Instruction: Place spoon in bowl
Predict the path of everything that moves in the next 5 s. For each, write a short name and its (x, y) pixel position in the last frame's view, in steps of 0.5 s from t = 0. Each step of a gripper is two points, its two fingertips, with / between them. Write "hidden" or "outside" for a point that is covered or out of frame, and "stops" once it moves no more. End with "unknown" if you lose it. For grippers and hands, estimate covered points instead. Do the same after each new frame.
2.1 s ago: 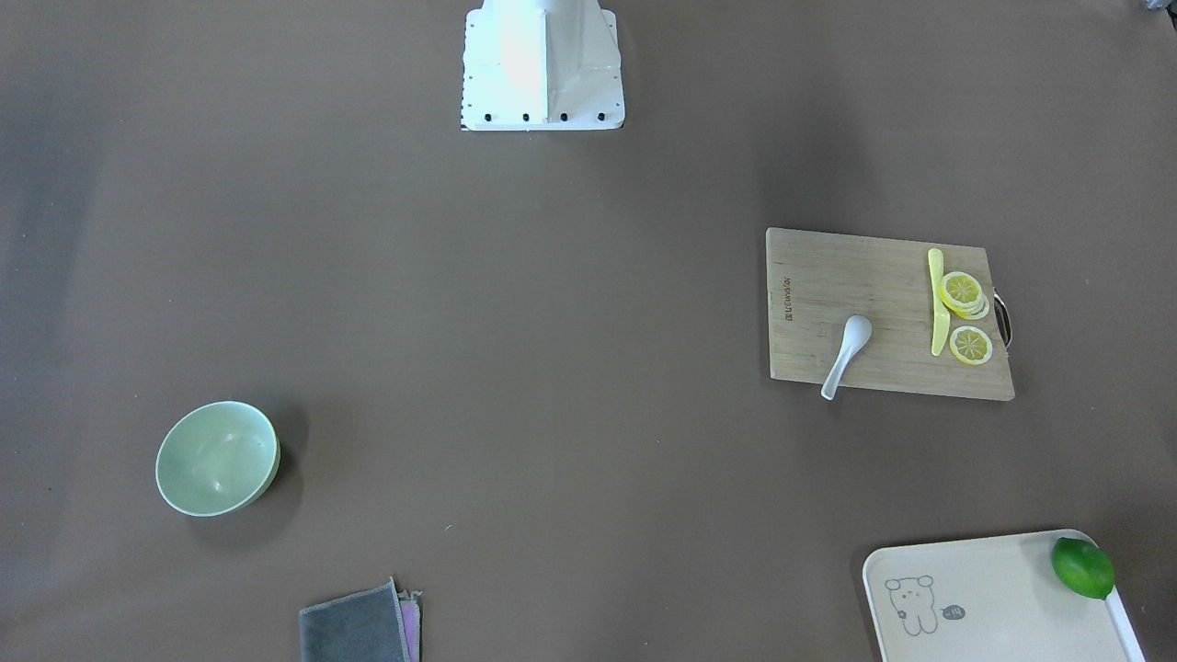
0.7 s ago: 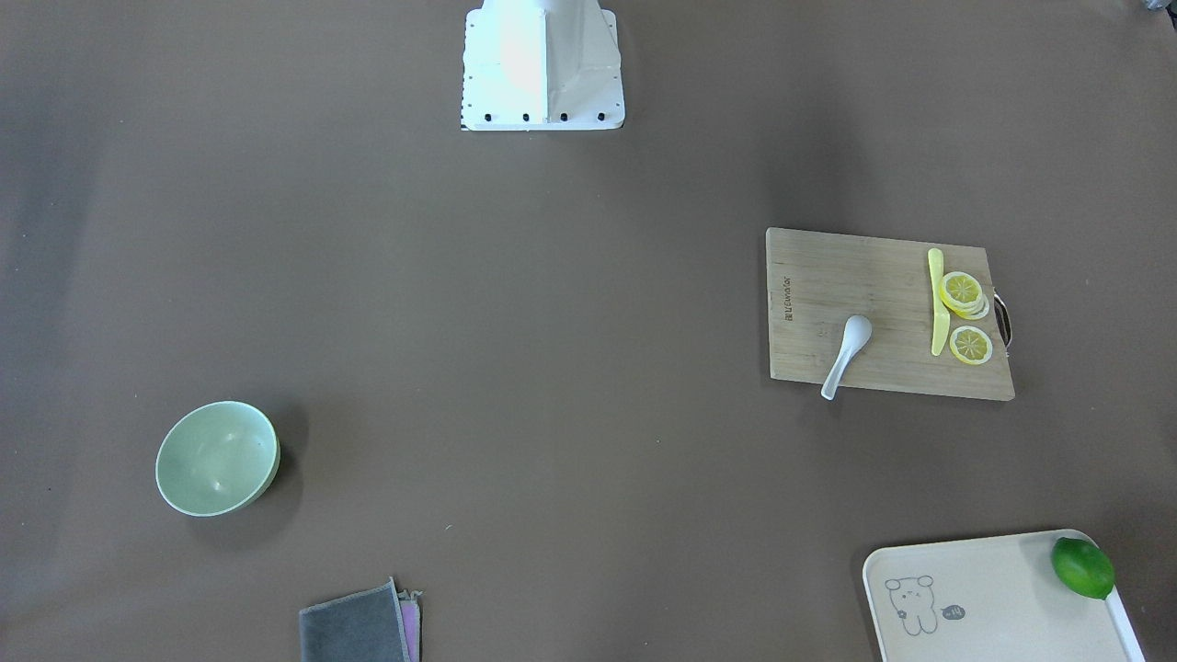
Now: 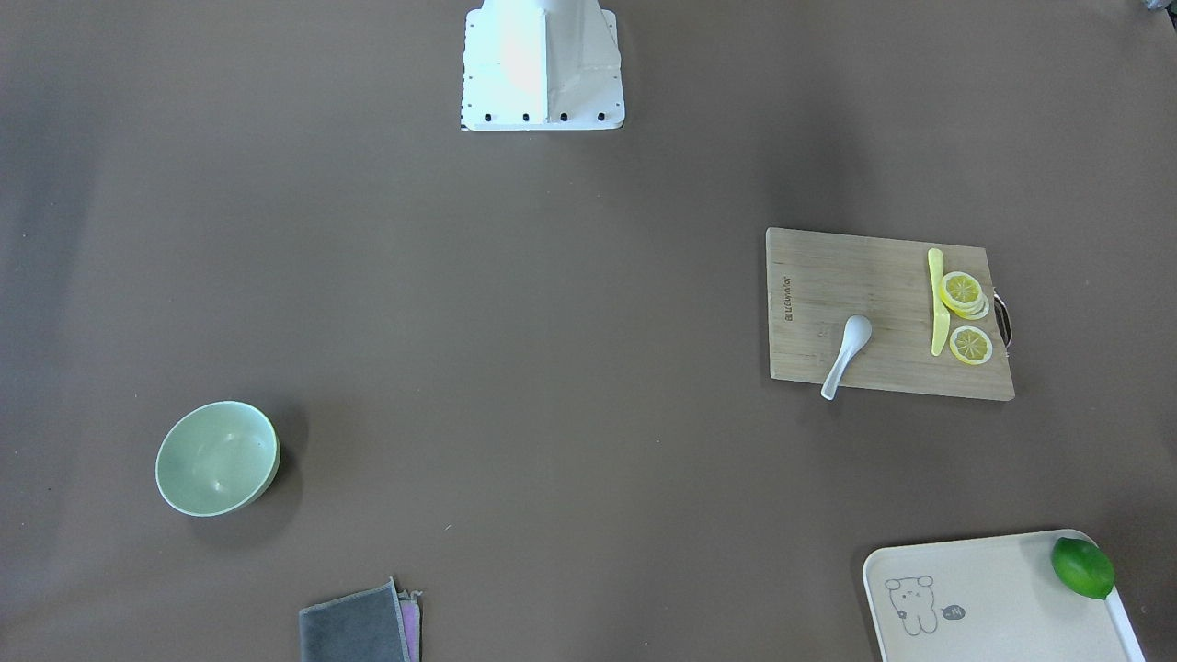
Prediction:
light green bowl: (217, 458) (217, 458) (217, 458) (217, 458) (217, 458) (217, 458) (217, 458) (217, 458) (228, 453) (255, 442) (281, 431)
robot's left gripper: outside outside outside outside/(1111, 255) (1058, 313)/(988, 292) (996, 329)/(928, 309) (989, 331)/(921, 310) stops
robot's right gripper: outside outside outside outside outside outside (81, 378)/(2, 399) (167, 430)/(89, 442) (196, 450)/(125, 460) (184, 454)/(164, 457) (231, 441)/(227, 441)

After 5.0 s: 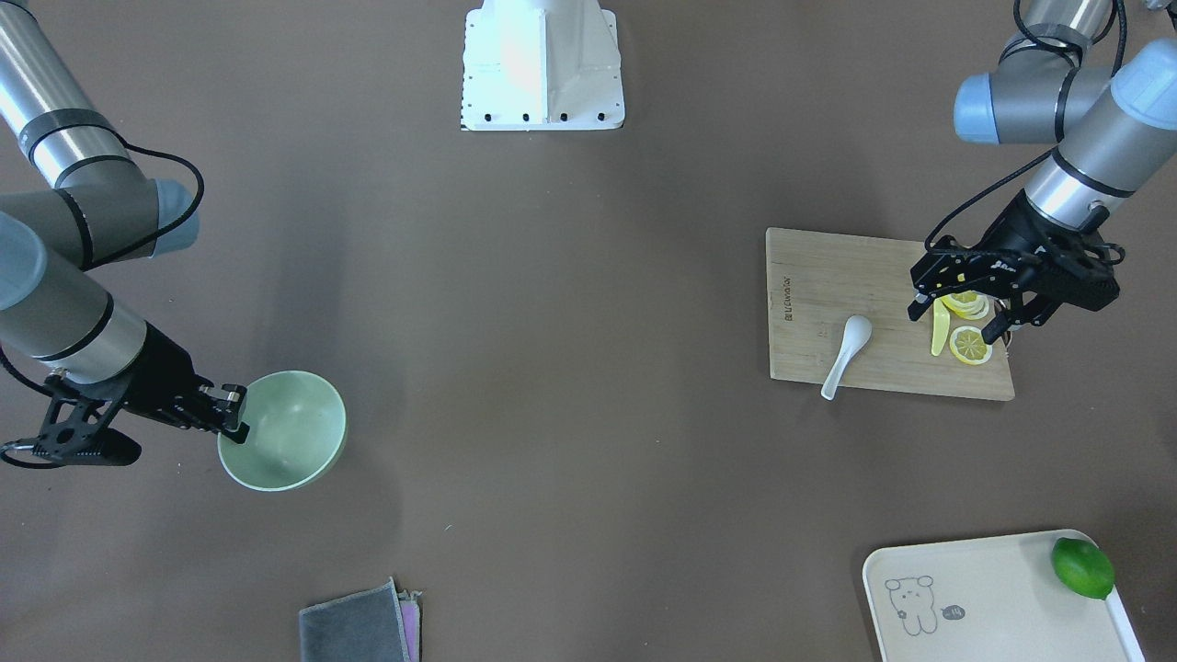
light green bowl: (283, 430) (394, 388) (490, 345) (561, 312) stops
white spoon: (848, 353) (848, 353) (848, 353) (848, 353) (848, 353) (848, 353) (848, 353) (848, 353) (847, 354) (831, 343) (793, 328)
robot's left gripper: (983, 338)/(916, 317) (980, 338)/(912, 316) (953, 334)/(887, 311) (899, 323)/(838, 297) (876, 331)/(818, 305) (891, 348)/(832, 322) (891, 352)/(832, 327) (880, 349)/(829, 327) (875, 349)/(831, 330) (854, 337)/(832, 327) (793, 307)/(769, 297)
robot's right gripper: (244, 436)/(239, 436) (404, 374)/(400, 373) (509, 323)/(506, 323) (519, 314)/(513, 313) (528, 310)/(471, 302) (431, 308)/(363, 306) (301, 322)/(225, 327) (170, 316)/(89, 330) (114, 315)/(31, 331) (37, 313)/outside outside

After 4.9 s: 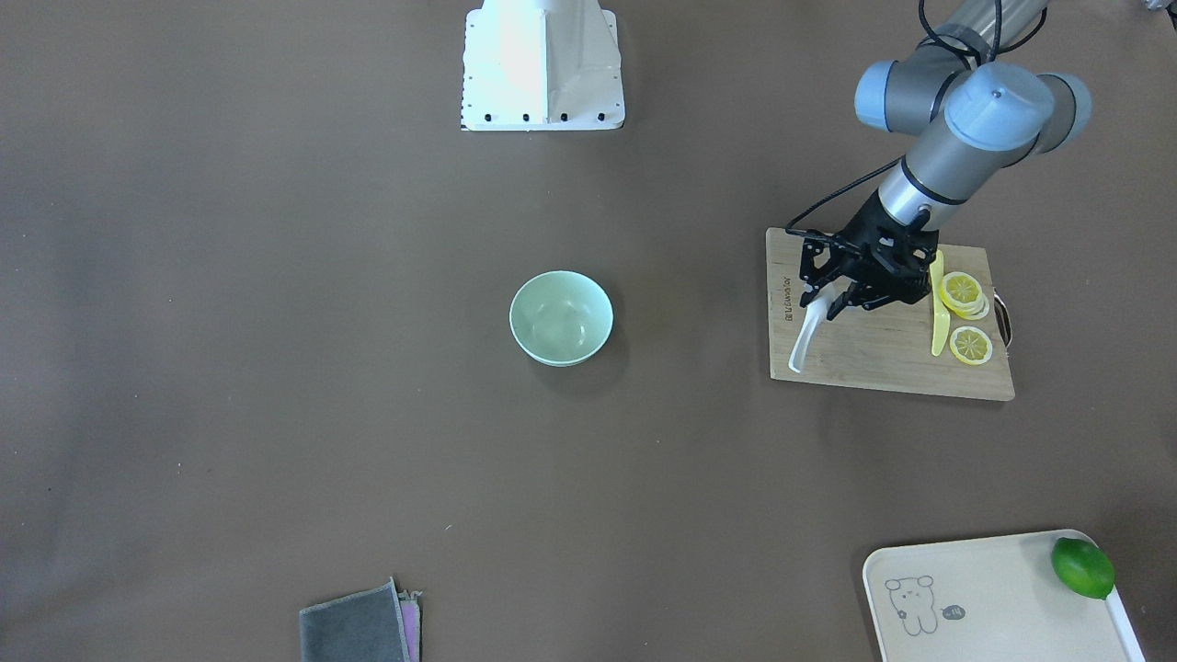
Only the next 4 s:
white spoon: (811, 327) (717, 329) (622, 330) (546, 331) stops
robot's left gripper: (813, 312)/(790, 301) (665, 284)/(642, 274) (587, 290)/(564, 282) (590, 314)/(548, 300) (739, 323)/(671, 301) (1000, 314)/(924, 285) outside outside outside

